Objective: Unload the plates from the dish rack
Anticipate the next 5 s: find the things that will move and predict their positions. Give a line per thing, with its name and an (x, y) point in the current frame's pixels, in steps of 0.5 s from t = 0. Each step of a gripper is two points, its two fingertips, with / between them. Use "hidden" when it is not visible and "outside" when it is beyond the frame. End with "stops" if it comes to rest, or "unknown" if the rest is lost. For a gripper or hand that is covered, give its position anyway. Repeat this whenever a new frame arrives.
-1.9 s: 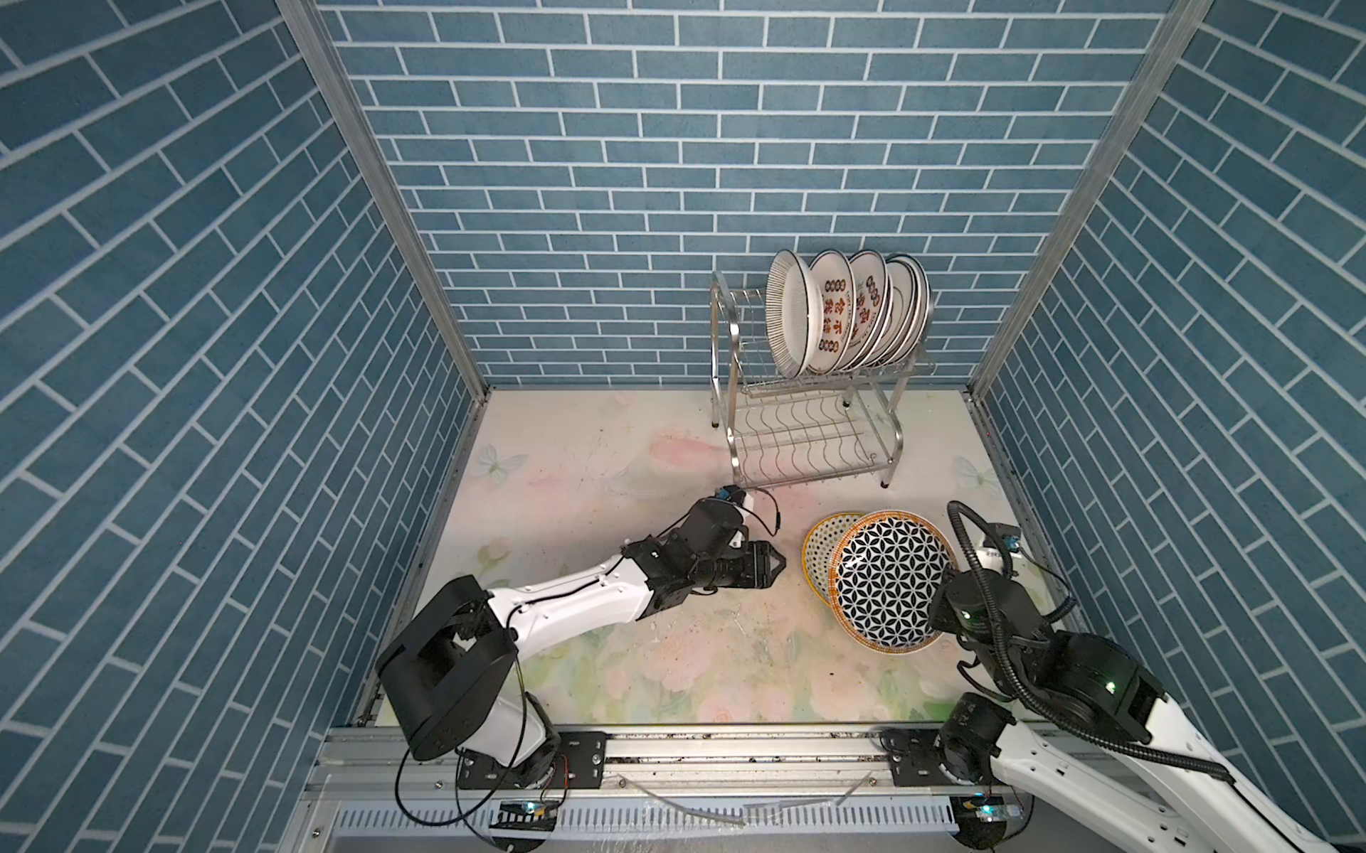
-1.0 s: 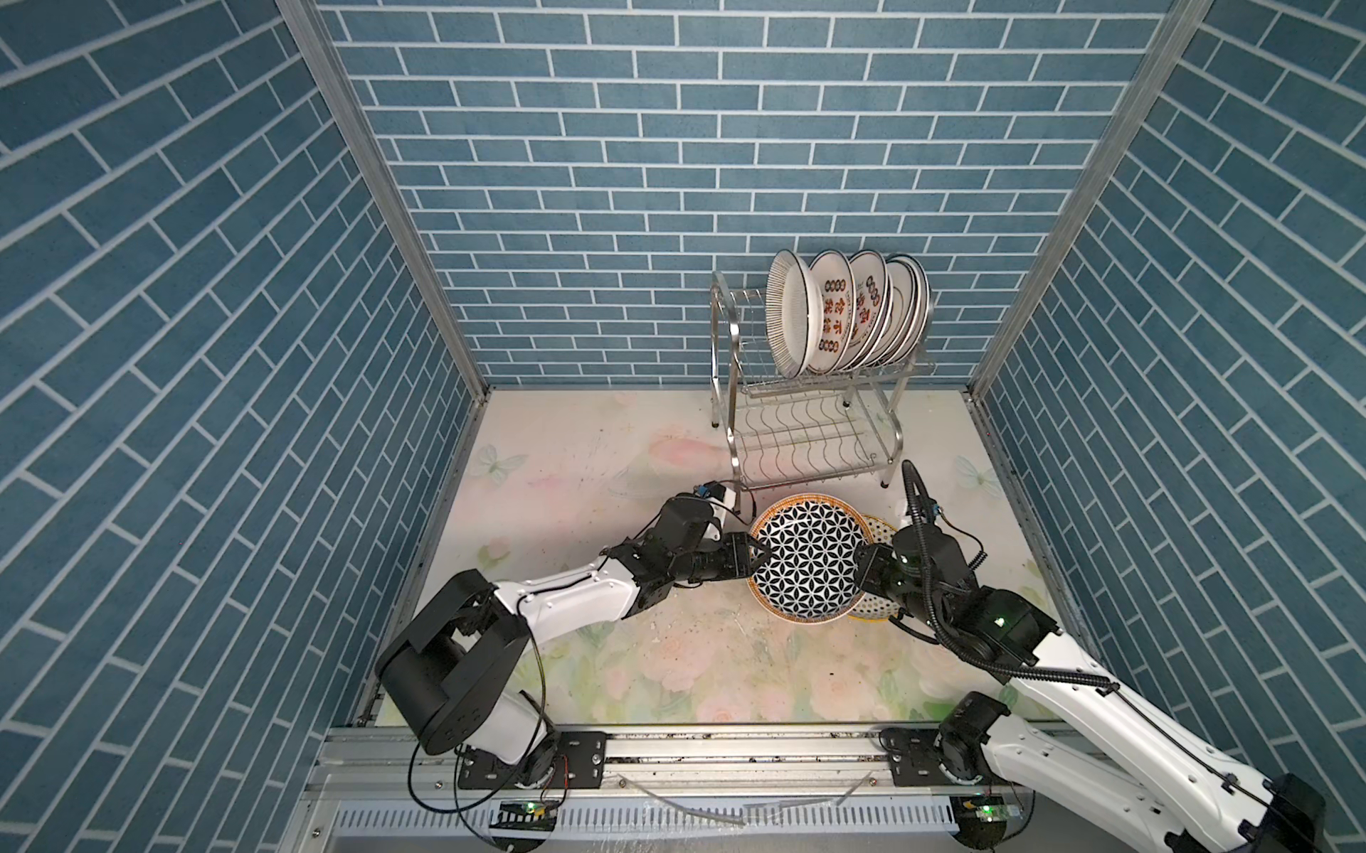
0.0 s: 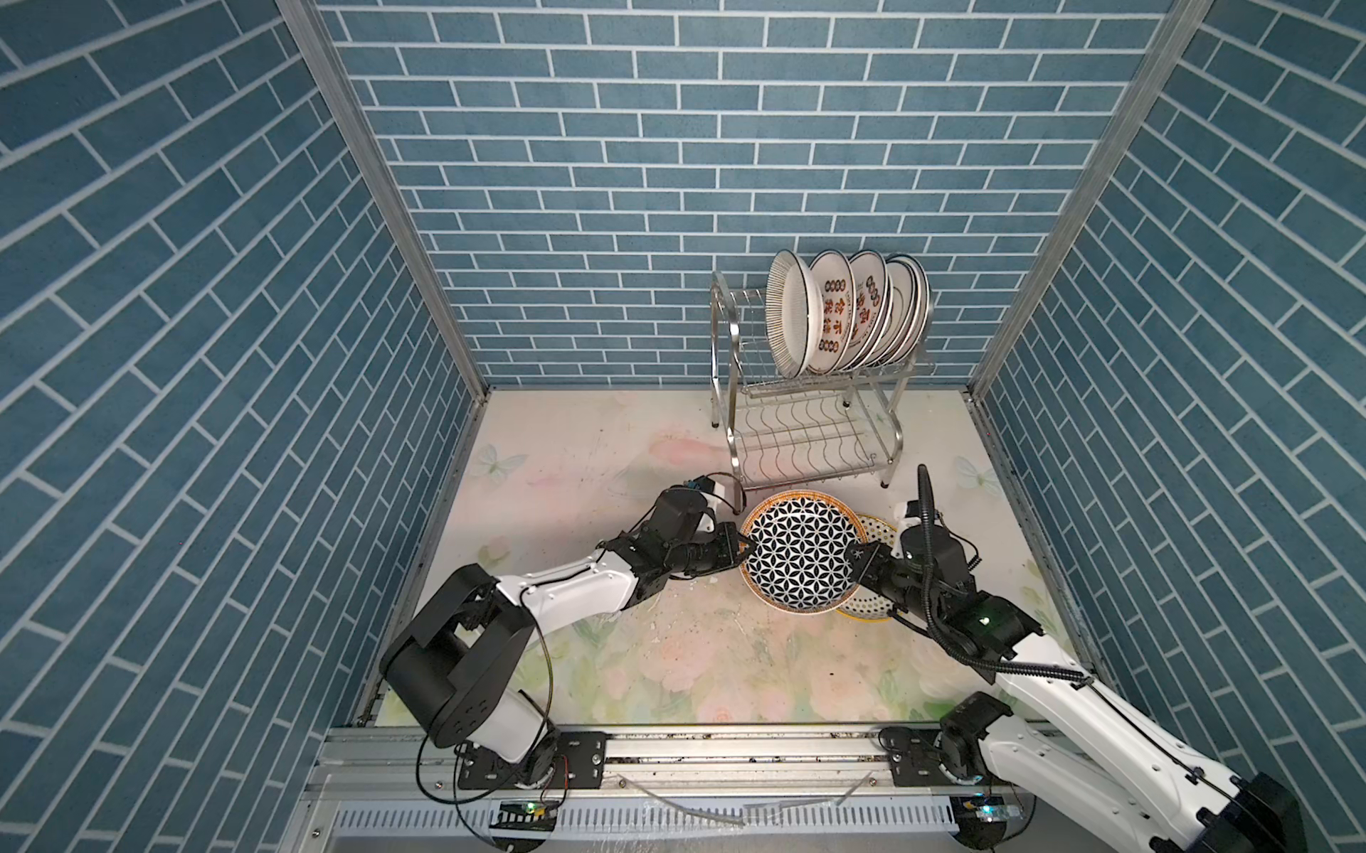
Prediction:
black-and-white patterned plate with orange rim: (803, 550) (817, 550) (837, 552) (851, 555) (853, 556) (861, 555) stops
robot's left gripper: (754, 548)/(757, 547) (767, 544)/(770, 543) (789, 543)/(792, 542) (801, 544)/(804, 543) (803, 540)/(806, 539) (810, 539)/(813, 538) (812, 546)/(815, 546) (813, 547)/(817, 546) (812, 546)/(816, 546) (809, 542)/(825, 541) (798, 535)/(824, 536)
robot's right gripper: (846, 549)/(850, 551) (847, 537)/(865, 551) (865, 538)/(887, 557) (888, 541)/(911, 565) (918, 552)/(945, 578) (956, 564)/(988, 593) (967, 571)/(1002, 601) stops

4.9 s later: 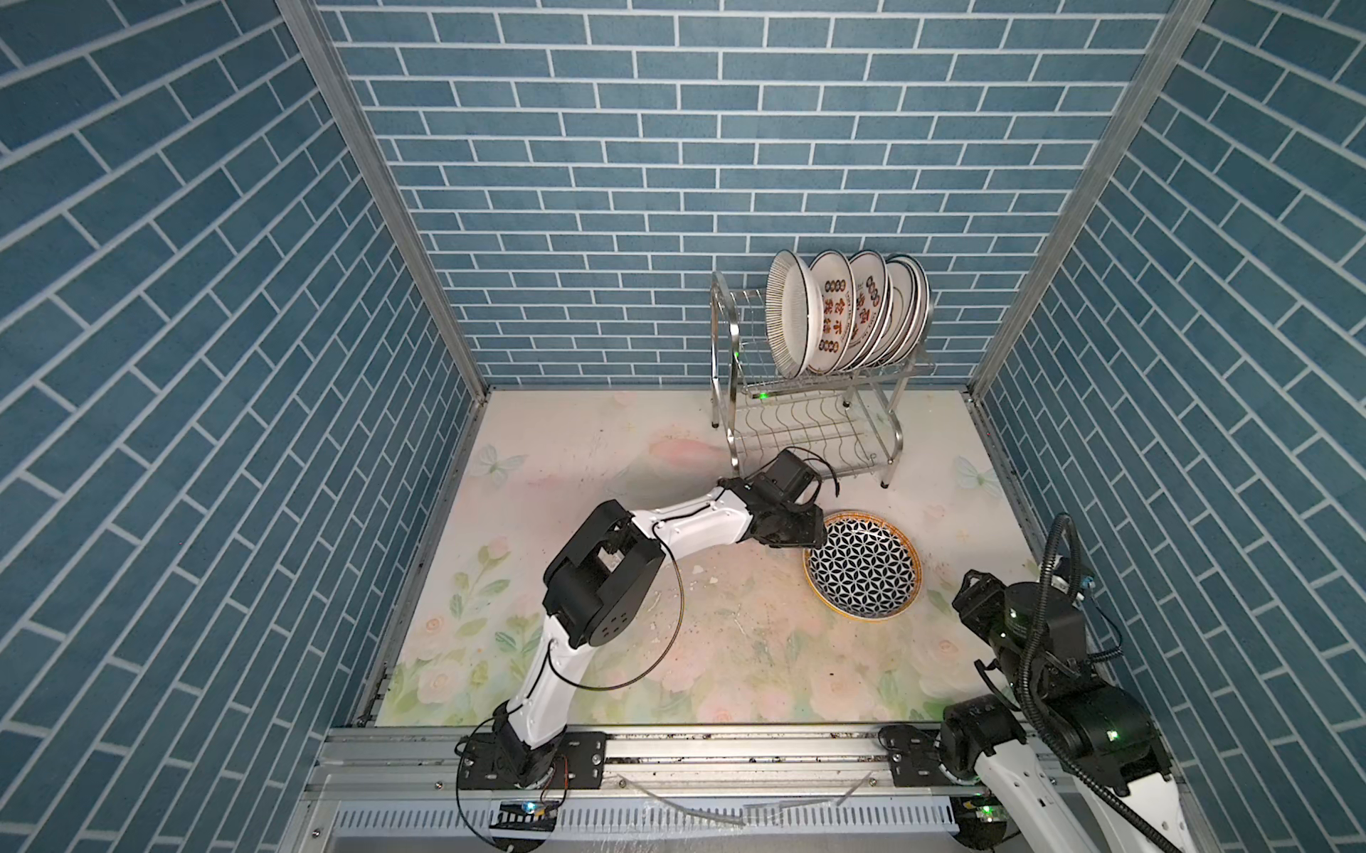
robot's left gripper: (802, 536)/(827, 536) (775, 512)/(806, 515) (668, 490)/(706, 489) (622, 495)/(664, 493) (597, 497)/(643, 494) (593, 504)/(639, 499) (596, 510)/(640, 505) stops
robot's right gripper: (969, 573)/(1004, 602) (987, 560)/(1025, 588) (1013, 441)/(1064, 463) (947, 321)/(998, 329) (837, 293)/(883, 290) (784, 302)/(827, 294) (770, 312)/(812, 305) (781, 307)/(819, 302) (786, 307)/(818, 304) (790, 308)/(815, 305) (795, 316)/(817, 315)

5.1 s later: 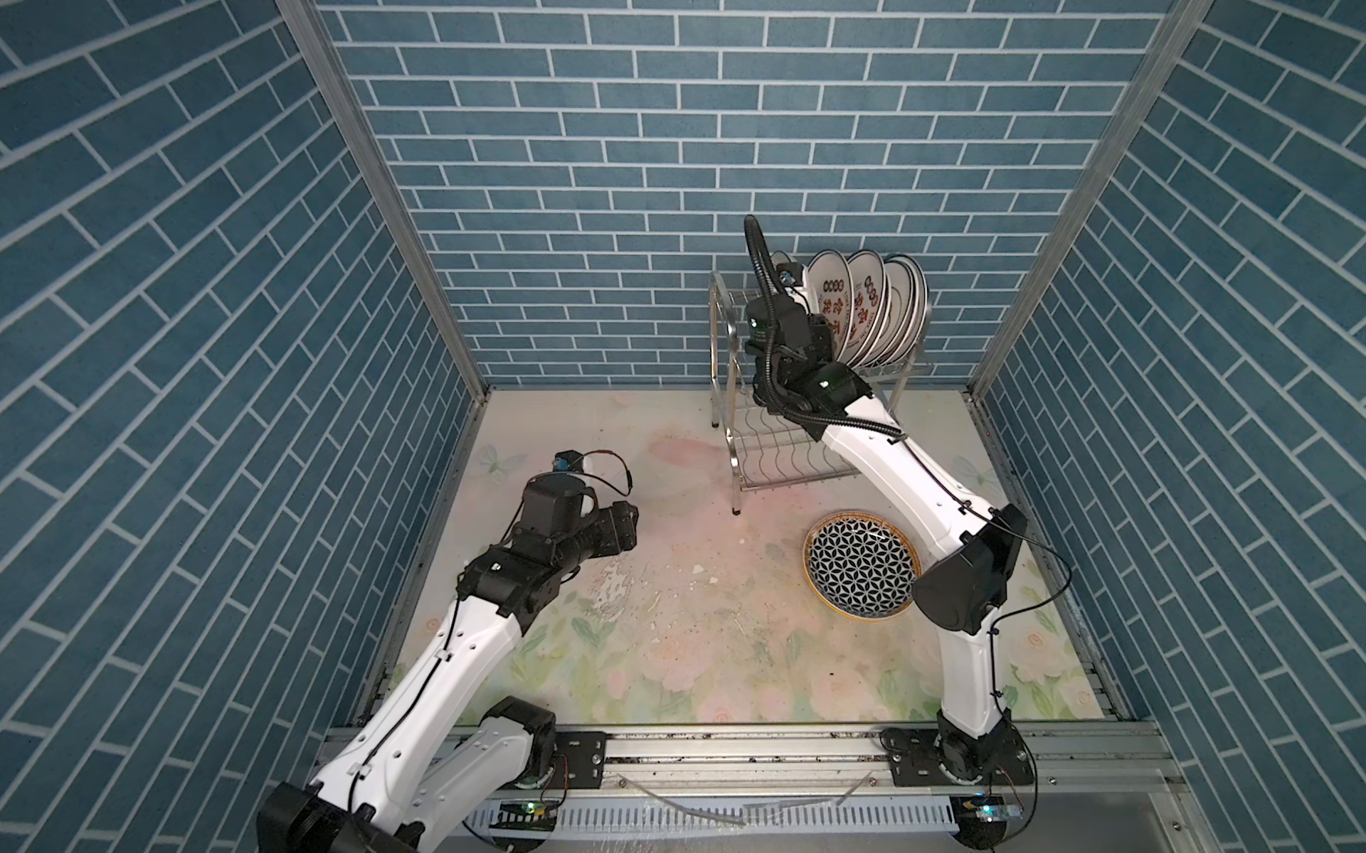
robot's right gripper: (798, 319)/(817, 317) (807, 317)/(818, 317) (809, 317)/(818, 317) (810, 316)/(819, 317) (812, 312)/(821, 312) (817, 308)/(825, 308) (825, 304)/(832, 304) (827, 307)/(834, 308) (828, 313)/(835, 314) (828, 306)/(834, 306) (834, 299)/(841, 299)

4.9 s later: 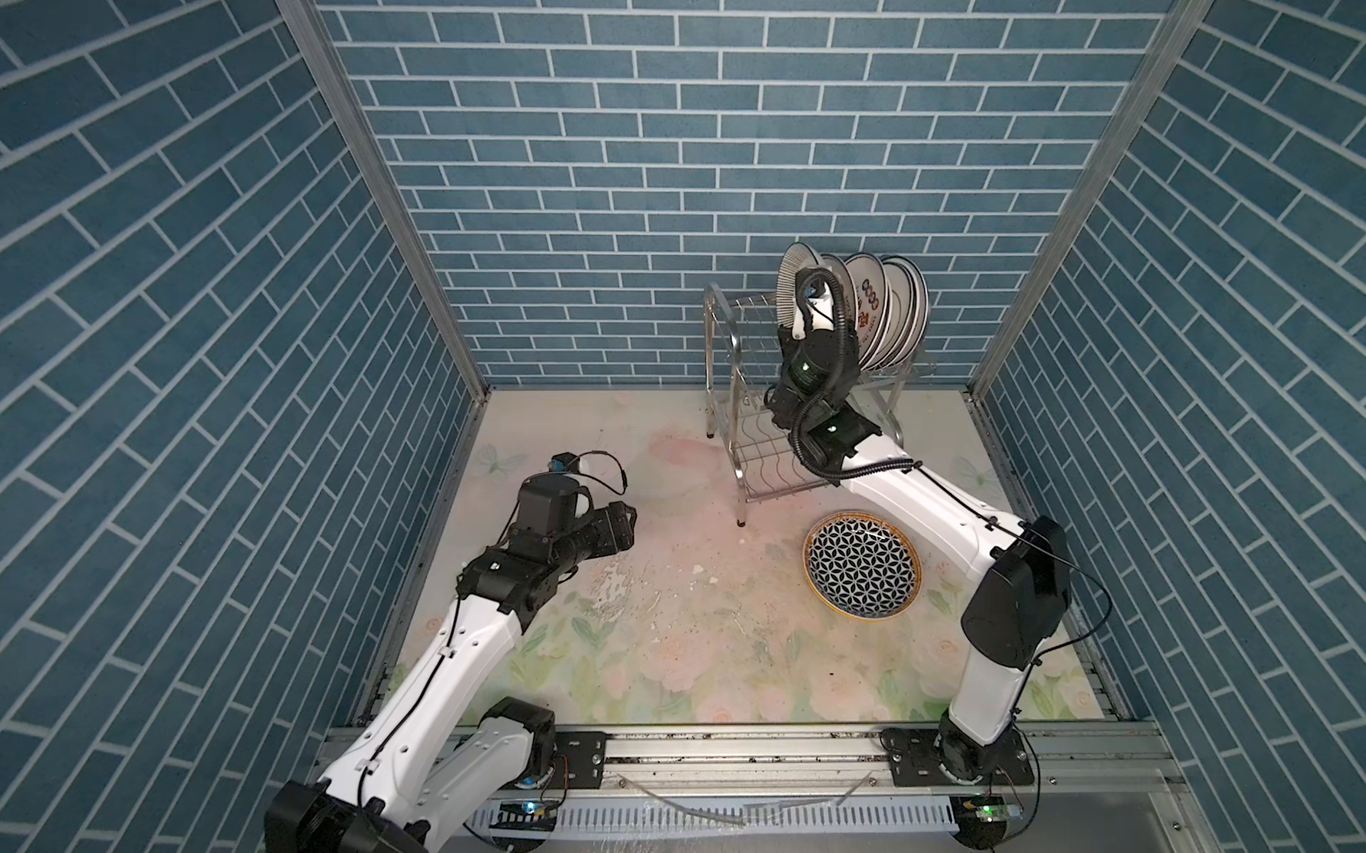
white plate with striped rim: (800, 307) (798, 306) (795, 299) (794, 293) (804, 279) (838, 273) (885, 316) (937, 389) (977, 498) (955, 548) (908, 558)
robot's left gripper: (595, 521)/(635, 513) (595, 521)/(635, 513) (595, 521)/(635, 513) (595, 523)/(635, 515) (599, 525)/(637, 518) (612, 521)/(646, 513) (636, 514)/(669, 509) (678, 523)/(713, 522) (725, 542)/(760, 546) (763, 554)/(796, 560) (784, 554)/(815, 558)
robot's right gripper: (835, 299)/(841, 299) (830, 299)/(836, 300) (828, 292)/(835, 292) (830, 284)/(837, 284) (842, 273)/(849, 273) (887, 269)/(895, 271) (929, 308)/(936, 310) (997, 391)/(1004, 394) (1040, 512)/(1047, 516) (1010, 560)/(1016, 564) (949, 574)/(955, 577)

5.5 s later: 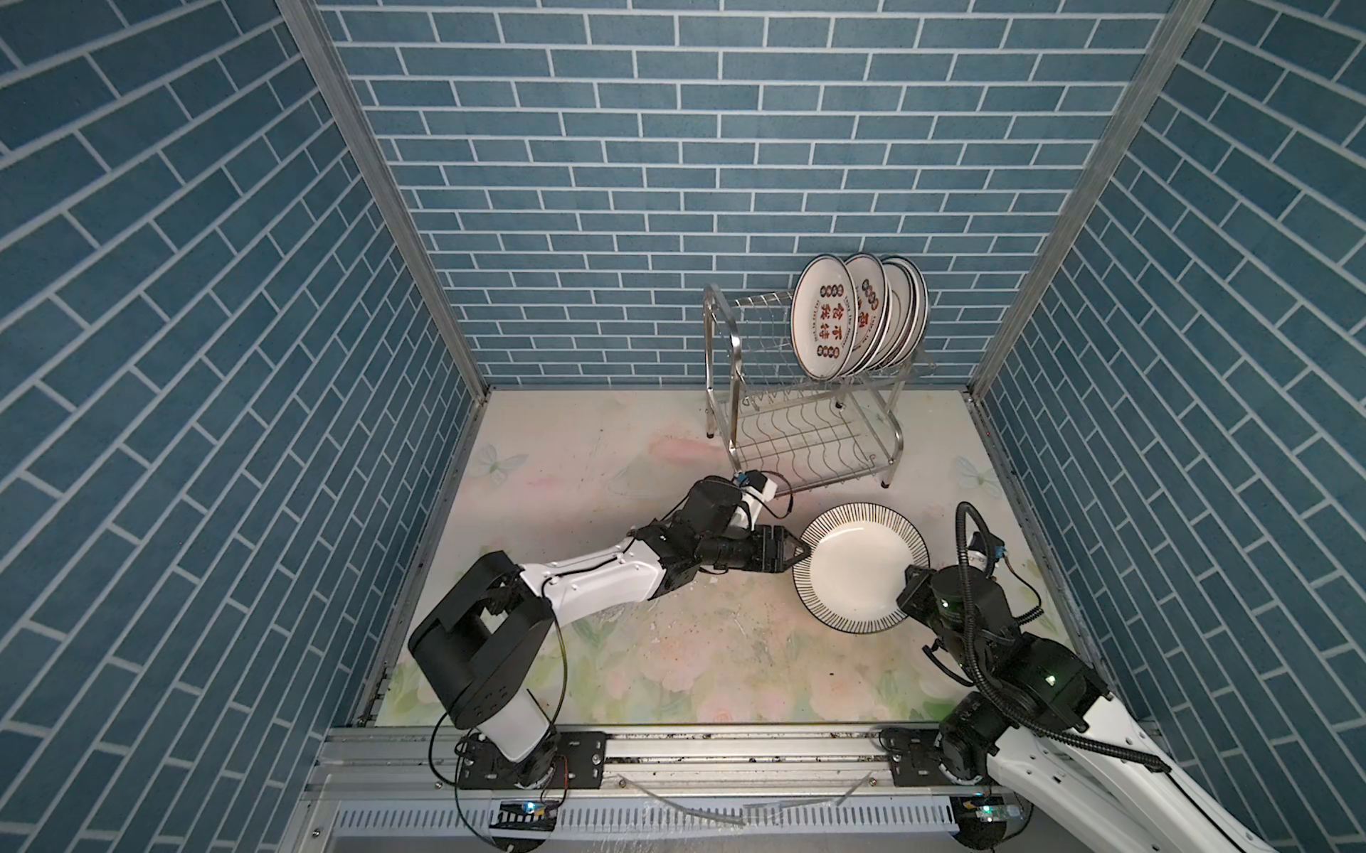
white plate with striped rim: (860, 567) (839, 559) (830, 554) (831, 553) (832, 552) (834, 557) (850, 550) (862, 545) (864, 548) (863, 556) (862, 559)
robot's left gripper: (784, 550)/(809, 551) (782, 553)/(798, 552) (785, 557)/(792, 556) (787, 549)/(791, 548) (789, 551)/(793, 550) (788, 556)/(792, 555) (813, 548)/(817, 547) (818, 548)/(822, 546) (821, 552)/(825, 550) stops
robot's right gripper: (909, 569)/(913, 572) (885, 563)/(888, 566) (872, 558)/(875, 561) (869, 550)/(876, 557) (870, 543)/(886, 558) (910, 556)/(931, 576) (978, 562)/(1006, 587) (980, 560)/(1018, 583) stops

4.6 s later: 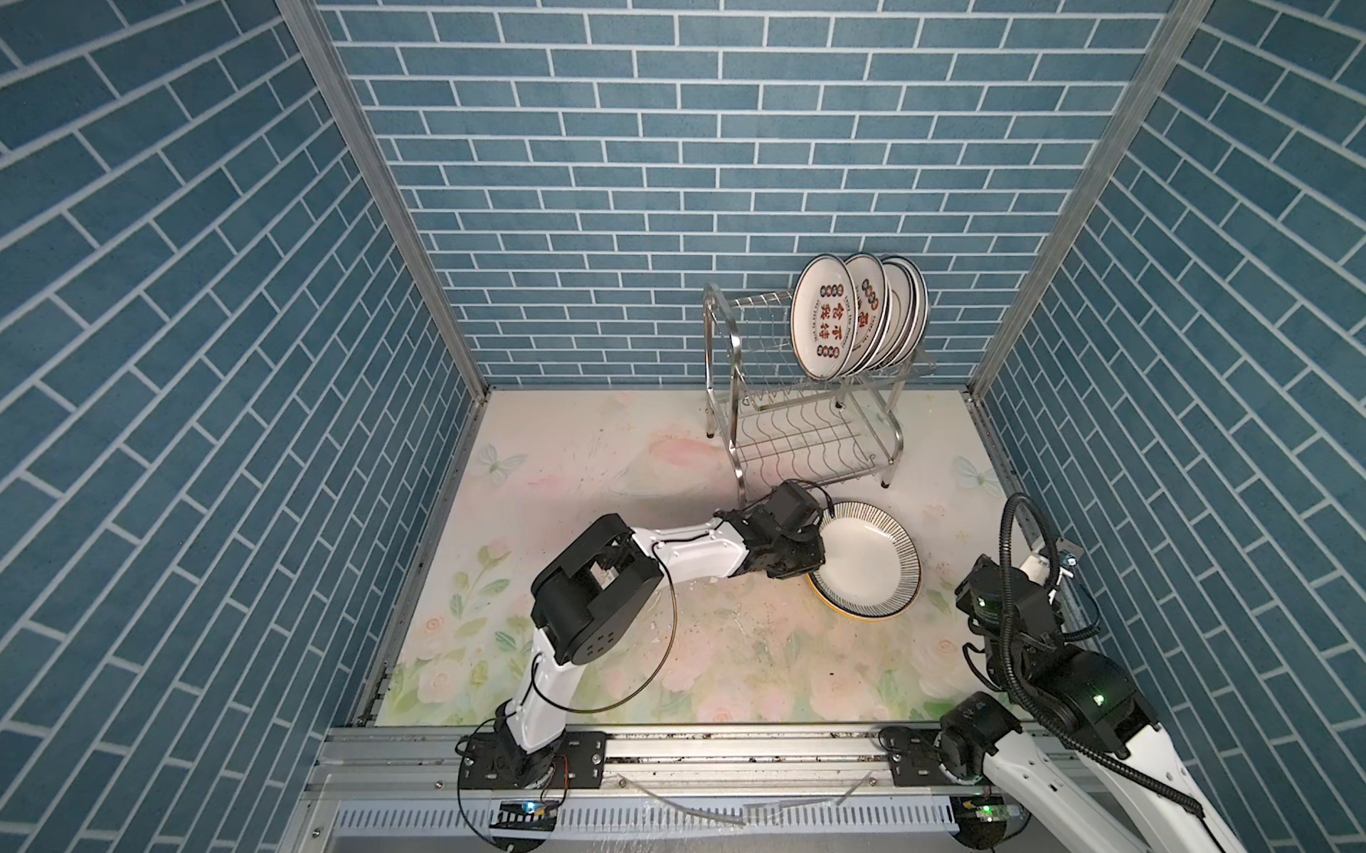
robot's left gripper: (820, 560)/(824, 559) (819, 560)/(831, 556) (815, 561)/(838, 558) (799, 555)/(826, 558) (758, 517)/(796, 526) (654, 499)/(705, 503) (606, 492)/(667, 491) (601, 485)/(662, 483) (592, 489)/(655, 483) (582, 496)/(646, 490) (589, 503)/(653, 499)
robot's right gripper: (980, 558)/(1019, 580) (980, 559)/(1019, 582) (982, 561)/(1020, 583) (982, 561)/(1020, 584) (971, 552)/(1012, 570) (948, 455)/(997, 464) (876, 362)/(948, 362) (845, 288)/(911, 292) (818, 296)/(877, 301) (808, 307)/(863, 312) (819, 321)/(849, 324)

